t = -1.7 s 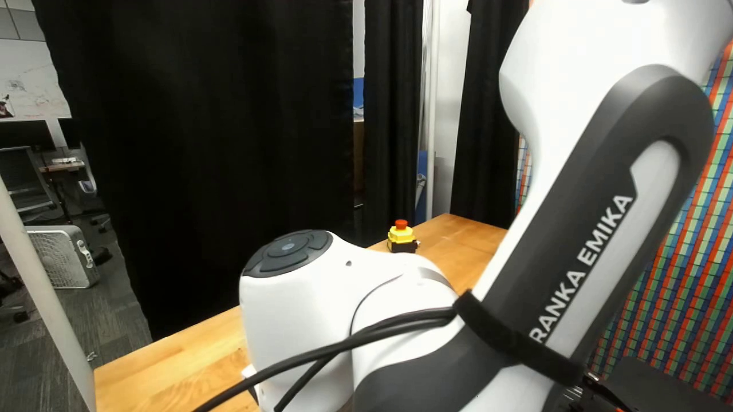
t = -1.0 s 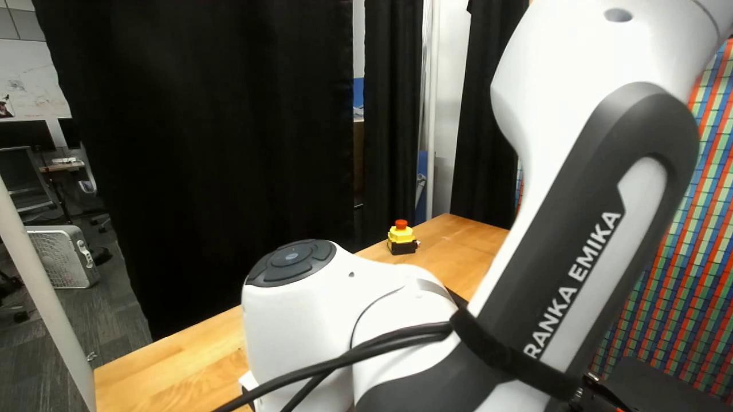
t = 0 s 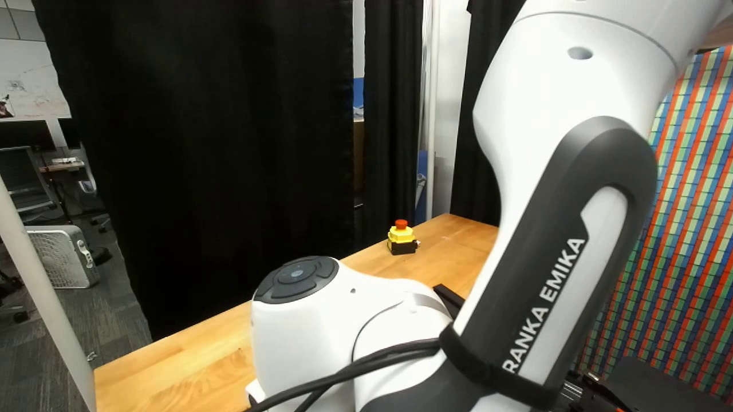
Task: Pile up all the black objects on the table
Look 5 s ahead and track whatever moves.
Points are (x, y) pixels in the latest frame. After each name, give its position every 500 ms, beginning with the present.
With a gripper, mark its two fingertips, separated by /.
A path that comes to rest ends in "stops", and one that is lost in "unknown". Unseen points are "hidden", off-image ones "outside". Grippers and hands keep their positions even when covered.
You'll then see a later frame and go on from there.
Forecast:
black grooved rail piece: hidden hidden hidden hidden (352, 349) (381, 287) (416, 268) (438, 277) (448, 286) (452, 293) (453, 296)
gripper: outside outside outside outside (356, 340)/(346, 371) (387, 279)/(375, 300) (422, 263)/(408, 279) (444, 273)/(430, 288) (454, 284)/(438, 298) (457, 290)/(440, 304) (460, 295)/(442, 307)

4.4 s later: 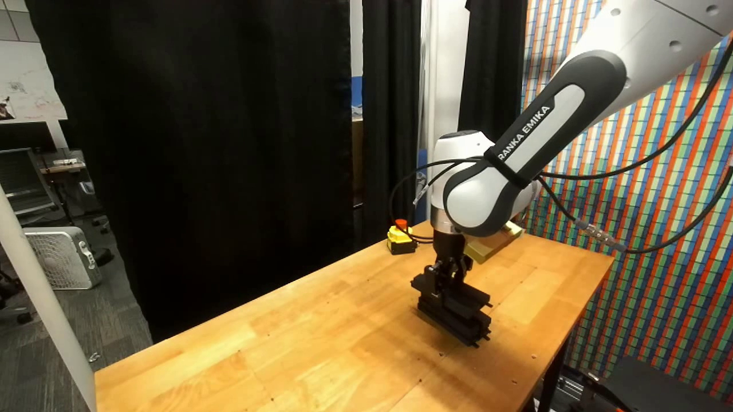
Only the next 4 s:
gripper: (457, 289)/(440, 303) (459, 294)/(441, 307) (463, 297)/(445, 309) (463, 298)/(445, 309) (463, 298)/(445, 310) (467, 294)/(440, 309) (466, 278)/(439, 295) (500, 251)/(475, 276) (555, 226)/(528, 255)

